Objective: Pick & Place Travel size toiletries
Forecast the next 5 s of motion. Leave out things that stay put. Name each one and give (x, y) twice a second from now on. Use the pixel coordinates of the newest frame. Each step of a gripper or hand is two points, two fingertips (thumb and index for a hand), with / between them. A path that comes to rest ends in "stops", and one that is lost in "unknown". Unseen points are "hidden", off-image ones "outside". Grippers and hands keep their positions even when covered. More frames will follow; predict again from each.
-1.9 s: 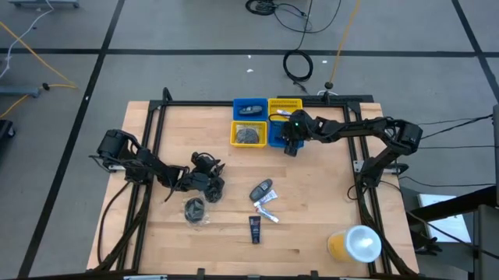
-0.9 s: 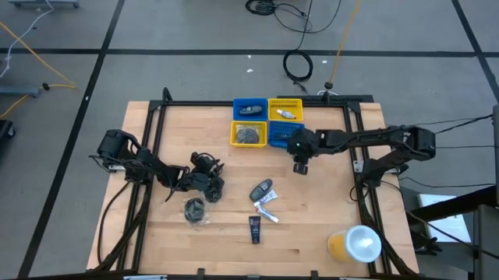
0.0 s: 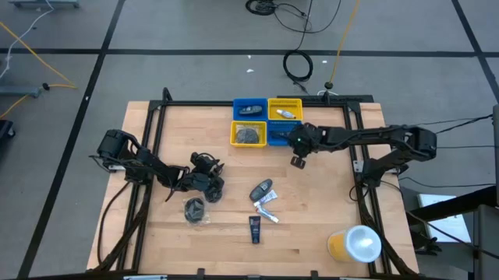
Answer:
silver-white toothpaste tube: (267, 213) (267, 213) (267, 213) (267, 214) (267, 216) (270, 203) (277, 172) (283, 126) (284, 114) hidden hidden
robot's right gripper: (292, 147)/(293, 145) (276, 158)/(276, 155) (272, 184)/(271, 175) (274, 216)/(273, 204) (269, 224)/(271, 212) (271, 216)/(272, 212) (280, 173)/(282, 169) (290, 120)/(292, 117) (286, 108)/(287, 105) (283, 113)/(284, 109) (288, 106)/(290, 100)

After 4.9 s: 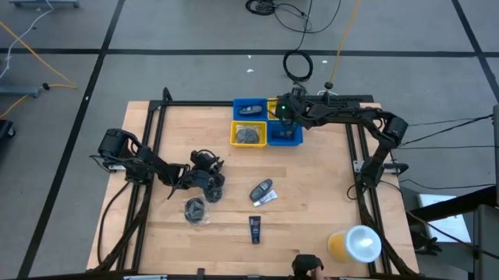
gray deodorant bottle: (260, 190) (260, 190) (260, 190) (260, 188) (257, 182) (252, 158) (249, 130) (250, 112) stops
human hand: (311, 277)/(319, 267) outside outside outside outside outside outside (275, 273)/(274, 258) (275, 272)/(272, 256) (274, 270)/(271, 254) outside
robot's right gripper: (288, 108)/(289, 102) (270, 142)/(270, 135) (267, 191)/(264, 178) (260, 193)/(257, 180) (257, 187)/(256, 177) (251, 171)/(252, 162) (249, 123)/(252, 114) (253, 106)/(257, 98) (250, 113)/(252, 105) stops

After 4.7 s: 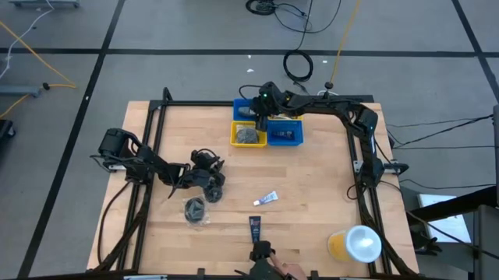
white toothpaste tube: (266, 198) (266, 198) (266, 198) (266, 198) (266, 198) (265, 198) (263, 197) (261, 197) (269, 157) (277, 118) (280, 114)
robot's right gripper: (250, 116)/(252, 107) (245, 111)/(247, 102) (234, 137)/(234, 129) (246, 169)/(247, 162) (261, 192)/(261, 185) (266, 198)/(266, 184) (265, 203)/(264, 191) (263, 198)/(263, 195) (257, 178)/(257, 177) (278, 121)/(278, 121) (283, 112)/(283, 111)

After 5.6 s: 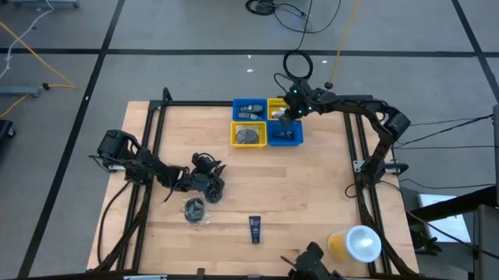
dark navy tube: (255, 229) (255, 229) (255, 229) (255, 229) (255, 229) (254, 229) (252, 227) (247, 212) (254, 187) (273, 160) (295, 132)
robot's right gripper: (283, 114)/(284, 113) (282, 108)/(286, 104) (263, 153)/(263, 147) (265, 203)/(262, 197) (257, 224)/(250, 213) (261, 237)/(248, 226) (255, 231)/(245, 222) (244, 213)/(240, 204) (247, 187)/(248, 181) (276, 156)/(280, 151) (289, 134)/(293, 129)

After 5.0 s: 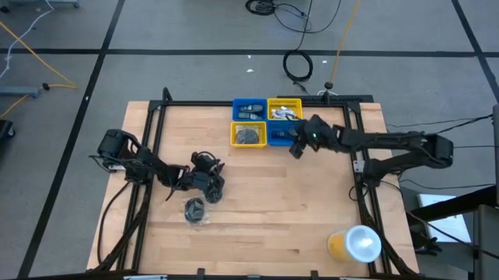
dark navy tube: (295, 132) (287, 133) (285, 133) stops
round black item in plastic wrap: (213, 193) (213, 193) (213, 193) (213, 193) (213, 193) (213, 193) (213, 193) (213, 193) (213, 193) (219, 190) (234, 167)
robot's left gripper: (221, 160)/(225, 164) (221, 160)/(225, 163) (222, 160)/(225, 163) (222, 160)/(225, 164) (222, 160)/(225, 164) (222, 162)/(225, 165) (223, 165)/(226, 168) (218, 181)/(219, 185) (210, 179)/(214, 191) (216, 184)/(217, 187) (231, 161)/(231, 161)
robot's right gripper: (289, 134)/(293, 129) (279, 137)/(281, 132) (279, 140)/(281, 134) (279, 138)/(281, 133) (274, 135)/(277, 127) (255, 161)/(255, 153) (253, 181)/(255, 173) (255, 176)/(258, 169) stops

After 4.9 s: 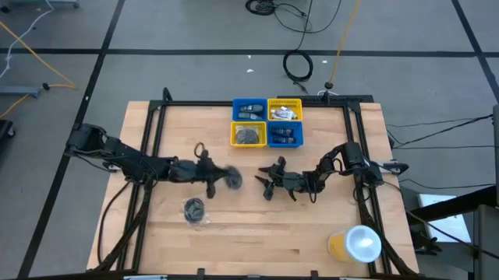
round black item in plastic wrap: (232, 177) (241, 127) (250, 130) (249, 134) (249, 134) (253, 135) stops
round black item in plastic wrap: (195, 210) (195, 210) (195, 210) (195, 210) (195, 210) (195, 210) (195, 210) (195, 210) (195, 210) (197, 209) (206, 210)
robot's left gripper: (229, 172)/(230, 173) (234, 124)/(234, 124) (244, 124)/(246, 125) (242, 128)/(246, 130) (249, 126)/(251, 128) (258, 129)/(259, 130) (254, 135)/(255, 135) (213, 161)/(214, 161) (199, 196)/(202, 204) (205, 195)/(206, 200) (219, 199)/(219, 199)

